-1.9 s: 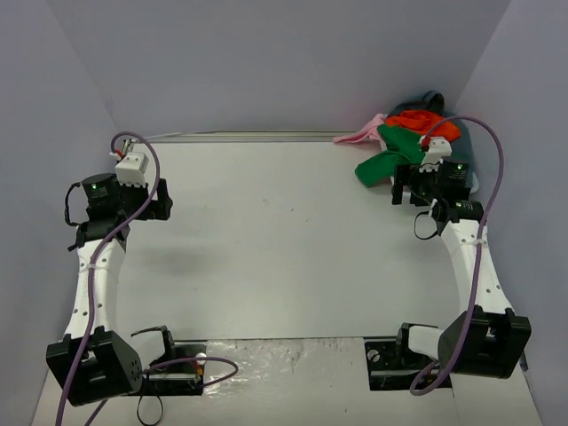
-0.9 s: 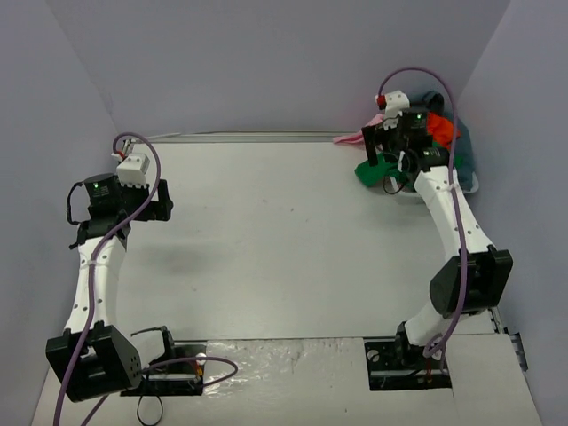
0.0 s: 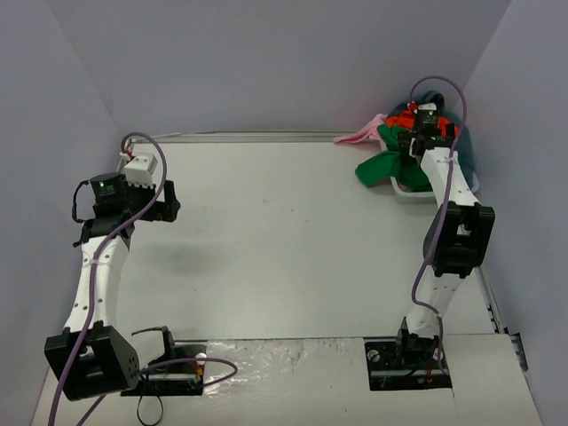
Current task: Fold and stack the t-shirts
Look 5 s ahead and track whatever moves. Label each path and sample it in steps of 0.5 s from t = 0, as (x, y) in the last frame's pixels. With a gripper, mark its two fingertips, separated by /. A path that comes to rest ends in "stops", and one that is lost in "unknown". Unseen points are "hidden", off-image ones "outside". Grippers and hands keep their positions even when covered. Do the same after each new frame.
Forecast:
green t-shirt: (406, 161) (406, 161) (404, 161) (360, 166) (329, 184) (322, 225) (319, 247) (319, 247) (319, 247) (308, 242) (299, 232)
left gripper: (171, 183)/(148, 183) (175, 184)/(153, 183) (177, 185)/(154, 184) (177, 184)/(155, 183) (178, 184)/(155, 183) (178, 185)/(156, 184) (185, 186)/(162, 185) (203, 190)/(180, 185) (205, 199)/(183, 192) (200, 202)/(177, 194) (188, 197)/(163, 192)
right gripper: (402, 136)/(424, 136) (405, 151)/(419, 151) (406, 158)/(409, 158) (360, 141)/(364, 140) (327, 142)/(334, 137) (319, 173)/(334, 163) (310, 206)/(328, 193) (301, 247)/(319, 234) (300, 257)/(313, 247) (282, 254)/(286, 250) (255, 219)/(260, 216)

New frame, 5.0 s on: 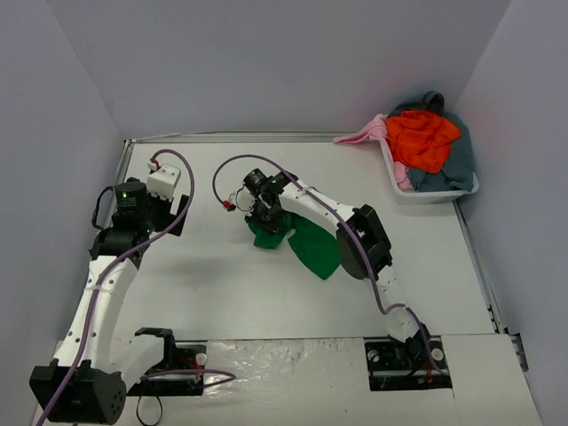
green t-shirt: (300, 233) (293, 223) (293, 218) (293, 218) (293, 218) (293, 218) (293, 218) (287, 215) (284, 213) (282, 213) (279, 213)
left gripper: (187, 197)/(162, 193) (197, 198)/(173, 191) (233, 219)/(215, 205) (260, 238)/(244, 222) (284, 253)/(268, 237) (285, 254)/(271, 240) (276, 249)/(272, 245) (239, 205)/(236, 203) (222, 187)/(219, 184) (216, 189)/(212, 186) (210, 190)/(207, 187)
right gripper: (255, 221)/(258, 218) (263, 193)/(276, 183) (326, 182)/(345, 171) (334, 183)/(352, 173) (338, 185)/(357, 175) (338, 186)/(356, 177) (338, 188)/(356, 177) (328, 197)/(346, 186) (305, 214)/(323, 201) (303, 226)/(321, 213) (303, 250)/(319, 236)

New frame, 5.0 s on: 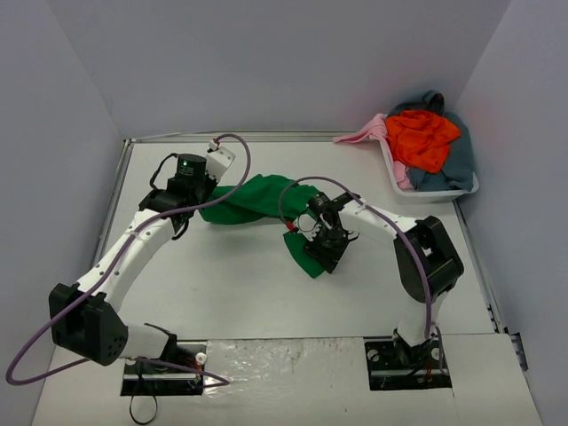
green t-shirt: (280, 213) (278, 213) (277, 214) (277, 214) (276, 213) (272, 204) (271, 183) (278, 184) (269, 201) (278, 182) (284, 143)
left gripper: (210, 190)/(207, 187) (207, 191)/(204, 188) (206, 192)/(203, 189) (206, 193)/(202, 190) (207, 194)/(203, 192) (193, 187)/(190, 185) (179, 160)/(176, 158) (149, 159)/(145, 157) (166, 141)/(163, 140) (187, 133)/(183, 131) (145, 155)/(141, 153)
right gripper: (304, 249)/(319, 235) (291, 262)/(307, 248) (286, 265)/(302, 251) (284, 264)/(297, 253) (285, 261)/(291, 256) (332, 198)/(336, 196) (358, 149)/(362, 146) (401, 132)/(405, 129) (373, 117)/(377, 115) (360, 98)/(364, 96) (403, 128)/(407, 125)

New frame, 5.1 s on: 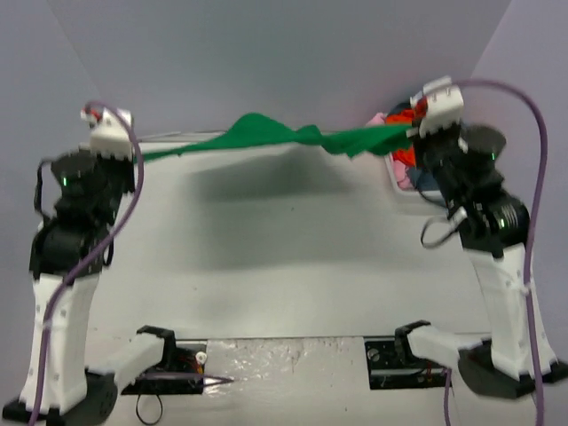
green t-shirt: (284, 138) (292, 186) (297, 216) (297, 216) (297, 216) (297, 216) (290, 210) (287, 198) (285, 193) stops
left gripper: (138, 159)/(134, 156) (168, 176)/(152, 169) (196, 194)/(175, 183) (214, 198)/(201, 189) (224, 190)/(213, 185) (224, 195)/(220, 192) (219, 186)/(215, 184) (219, 176)/(215, 173) (220, 172)/(216, 169) (225, 135)/(210, 131) (219, 201)/(201, 189)
right gripper: (409, 133)/(414, 130) (373, 155)/(388, 148) (346, 169)/(367, 161) (339, 171)/(354, 165) (337, 176)/(347, 171) (341, 181)/(344, 178) (340, 177)/(344, 174) (334, 167)/(337, 164) (326, 162)/(330, 159) (307, 142)/(321, 136) (319, 181)/(337, 170)

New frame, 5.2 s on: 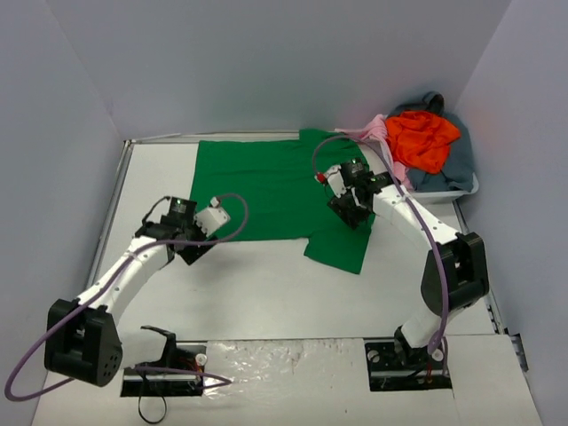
left gripper: (216, 241)/(199, 225) (217, 241)/(201, 226) (216, 242)/(200, 228) (208, 239)/(199, 231) (203, 237)/(199, 234) (200, 235)/(197, 233) (195, 231)/(193, 229) (195, 228)/(192, 225) stops
right gripper: (328, 204)/(347, 193) (340, 202)/(358, 192) (342, 203)/(360, 193) (342, 204)/(360, 194) (342, 205)/(359, 194) (343, 207)/(361, 196) (345, 213)/(363, 201) (336, 238)/(354, 225) (334, 247)/(348, 236) (334, 250)/(343, 243) (334, 254)/(338, 250)

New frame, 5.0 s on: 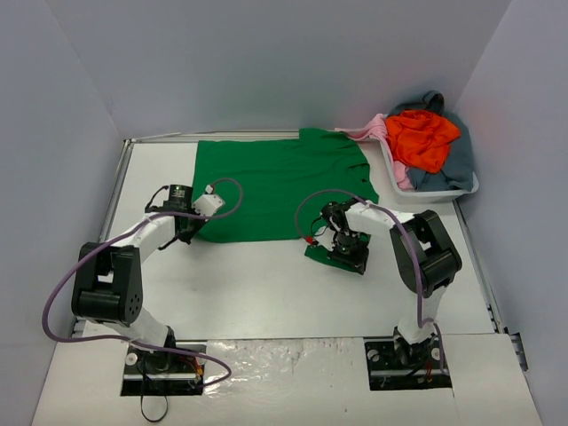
green t-shirt: (287, 193) (287, 193) (283, 198) (280, 202) (279, 202) (278, 199) (277, 194) stops
left gripper: (194, 226)/(192, 224) (192, 224)/(189, 221) (186, 232)/(184, 230) (184, 238)/(181, 236) (185, 236)/(183, 233) (187, 230)/(184, 228) (188, 219)/(186, 216) (190, 214)/(187, 211) (191, 212)/(189, 209) (194, 209)/(188, 204) (201, 208)/(187, 198)
right gripper: (334, 254)/(338, 250) (335, 252)/(338, 249) (339, 251)/(343, 248) (341, 238)/(345, 236) (340, 216)/(343, 213) (336, 191)/(340, 188) (328, 173)/(331, 170) (325, 171)/(328, 169) (325, 172)/(329, 170) (322, 169)/(329, 165) (316, 170)/(329, 162)

